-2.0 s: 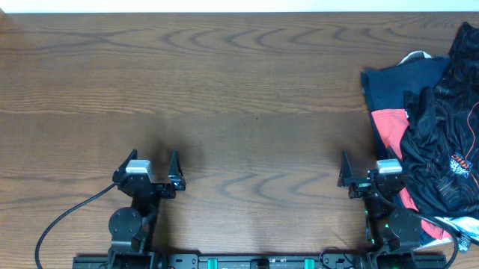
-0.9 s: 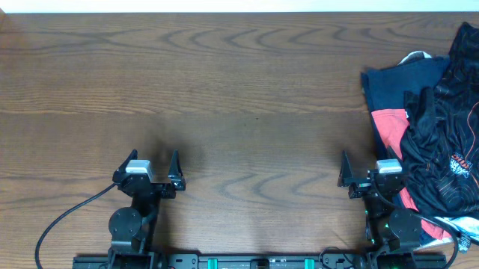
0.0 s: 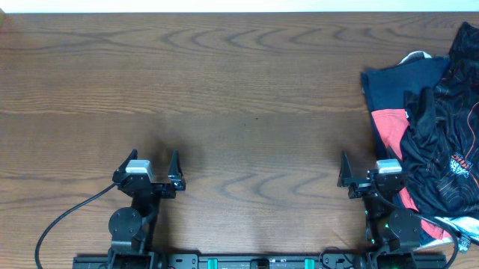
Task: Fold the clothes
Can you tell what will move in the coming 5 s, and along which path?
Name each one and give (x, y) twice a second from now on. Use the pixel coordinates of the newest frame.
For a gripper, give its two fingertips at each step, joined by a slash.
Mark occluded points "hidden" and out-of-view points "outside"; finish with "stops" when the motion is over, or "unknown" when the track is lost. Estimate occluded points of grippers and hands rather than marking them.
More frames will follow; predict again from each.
black patterned jersey: (454, 136) (454, 136) (454, 136) (454, 136) (454, 136) (460, 116) (432, 127) (385, 138) (370, 147) (364, 151) (366, 151)
robot's left gripper: (138, 152)/(175, 152) (141, 162)/(178, 160) (137, 160)/(176, 155) (140, 160)/(178, 155) (140, 160)/(178, 154) (140, 158)/(178, 152) (140, 158)/(178, 152) (140, 155)/(178, 150) (154, 153)/(189, 144) (201, 154)/(232, 148) (237, 159)/(266, 161)
robot's right gripper: (343, 152)/(385, 147) (350, 151)/(392, 150) (356, 139)/(398, 142) (402, 153)/(431, 169) (413, 173)/(415, 174) (400, 120)/(400, 120) (307, 144)/(307, 144) (232, 153)/(232, 153) (267, 138)/(301, 127) (325, 137)/(363, 141) (327, 142)/(365, 147)

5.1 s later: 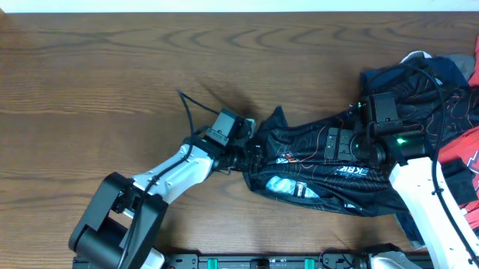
black patterned jersey: (366, 151) (361, 148) (280, 147) (216, 146) (216, 146) (216, 146) (211, 146) (202, 144) stops
robot's left gripper: (245, 160)/(266, 162) (231, 145)/(232, 145) (113, 100)/(124, 93) (158, 177)/(182, 153) (178, 209)/(203, 184) (196, 209)/(214, 190) (186, 196)/(186, 196) (113, 179)/(113, 178) (109, 182)/(109, 181) (112, 180)/(112, 179) (112, 180)/(112, 179)
robot's right gripper: (327, 143)/(365, 148) (331, 148)/(370, 153) (333, 148)/(372, 152) (333, 147)/(372, 152) (333, 147)/(372, 152) (333, 148)/(372, 153) (333, 151)/(372, 156) (325, 151)/(358, 160) (308, 139)/(329, 151) (310, 139)/(326, 148) (321, 144)/(329, 148)

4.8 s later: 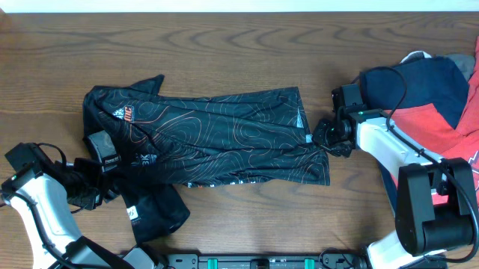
black patterned jersey: (198, 144) (198, 144) (198, 144) (209, 129) (220, 114) (222, 117) (227, 112) (221, 79) (242, 70) (263, 61) (272, 58)
robot's left gripper: (112, 180)/(112, 179) (112, 180)/(112, 179) (112, 180)/(112, 179) (120, 159)/(121, 158) (107, 111)/(107, 110) (76, 100)/(77, 99) (63, 69)/(64, 68) outside outside (105, 42)/(106, 42) (177, 81)/(199, 73)
robot's right gripper: (315, 141)/(323, 146) (325, 144)/(332, 148) (324, 146)/(326, 147) (331, 119)/(331, 119) (356, 84)/(356, 84) (428, 57)/(428, 57) (418, 47)/(418, 47) outside outside (391, 38)/(391, 38) (389, 52)/(389, 52)

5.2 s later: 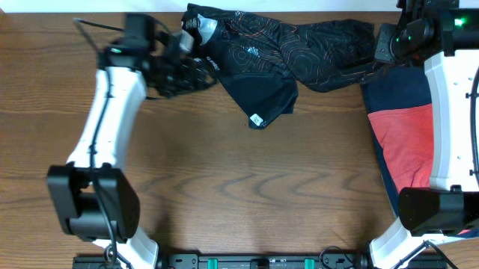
black patterned jersey: (272, 58) (272, 58) (272, 58) (265, 63) (250, 87) (240, 108) (239, 107) (238, 99) stops
robot's left gripper: (199, 89)/(221, 84) (239, 123)/(265, 120) (260, 124)/(267, 123) (192, 113)/(192, 113) (118, 161)/(119, 160) (111, 176)/(112, 176) (102, 159)/(102, 158) (106, 88)/(107, 87) (130, 79)/(134, 76) (115, 119)/(139, 105) (121, 140)/(146, 126)
robot's right gripper: (389, 53)/(389, 53) (389, 54)/(389, 54) (391, 55)/(391, 55) (397, 64)/(397, 64) (380, 126)/(380, 126) (375, 165)/(375, 165) (371, 125)/(371, 125) (367, 87)/(367, 87) (352, 78)/(353, 79) (341, 101)/(359, 105) (345, 128)/(353, 130)

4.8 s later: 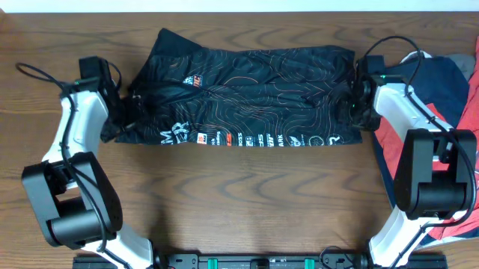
black patterned jersey: (238, 96) (238, 96) (238, 96) (238, 97) (238, 101) (237, 105) (238, 120) (238, 134) (238, 140) stops
robot's left gripper: (118, 134)/(143, 119) (130, 136)/(139, 131) (129, 149)/(130, 148) (125, 150)/(140, 138) (126, 141)/(139, 131) (132, 158)/(133, 157) (122, 189)/(123, 188) (103, 188)/(121, 169) (120, 96)/(142, 84) (134, 80)/(156, 73) (154, 82)/(159, 80)
robot's right gripper: (341, 122)/(358, 126) (349, 130)/(349, 130) (349, 134)/(349, 134) (350, 135)/(350, 135) (350, 135)/(350, 135) (350, 142)/(350, 142) (355, 168)/(355, 168) (344, 144)/(368, 150) (340, 124)/(366, 130) stops

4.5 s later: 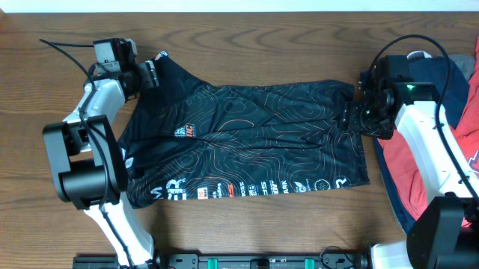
black patterned jersey: (238, 140) (238, 140) (238, 140) (238, 141) (238, 141) (238, 141) (238, 144) (238, 153) (238, 164) stops
robot's left gripper: (134, 80)/(156, 73) (154, 82)/(159, 80) (156, 80)/(157, 80) (142, 83)/(143, 83) (143, 86)/(143, 86) (143, 88)/(144, 87) (147, 89)/(148, 89) (140, 124)/(140, 123) (135, 164)/(136, 164) (130, 189)/(131, 188) (121, 194)/(133, 186)
robot's right gripper: (339, 125)/(366, 130) (339, 123)/(365, 128) (342, 117)/(362, 121) (333, 96)/(352, 100) (332, 75)/(350, 82) (335, 83)/(350, 89) (344, 88)/(344, 88) (357, 116)/(357, 116) (363, 141)/(363, 141) (360, 163)/(361, 163) (365, 168)/(371, 169)

